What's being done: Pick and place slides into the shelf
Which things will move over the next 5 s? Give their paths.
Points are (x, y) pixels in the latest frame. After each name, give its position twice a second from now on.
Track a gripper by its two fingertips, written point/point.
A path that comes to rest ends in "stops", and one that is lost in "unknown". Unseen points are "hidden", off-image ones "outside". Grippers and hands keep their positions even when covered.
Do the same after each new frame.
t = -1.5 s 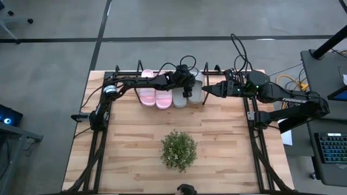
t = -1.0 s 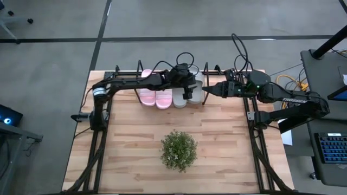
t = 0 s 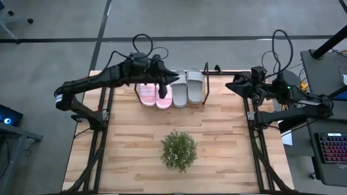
robot's left gripper: (178, 75)/(179, 77) (169, 79)/(169, 79) (155, 81)/(155, 81) (145, 84)/(145, 84) (138, 86)/(138, 86) (137, 90)/(137, 90) (135, 95)/(135, 95) (129, 98)/(129, 98) (131, 103)/(131, 103) (134, 106)/(134, 106) (135, 109)/(135, 109)
robot's right gripper: (226, 86)/(224, 85) (234, 85)/(234, 85) (241, 85)/(241, 85) (242, 88)/(242, 88) (247, 90)/(247, 90) (243, 93)/(243, 93) (236, 97)/(236, 97) (234, 99)/(234, 99) (232, 100)/(232, 100) (227, 105)/(227, 105) (222, 115)/(222, 115)

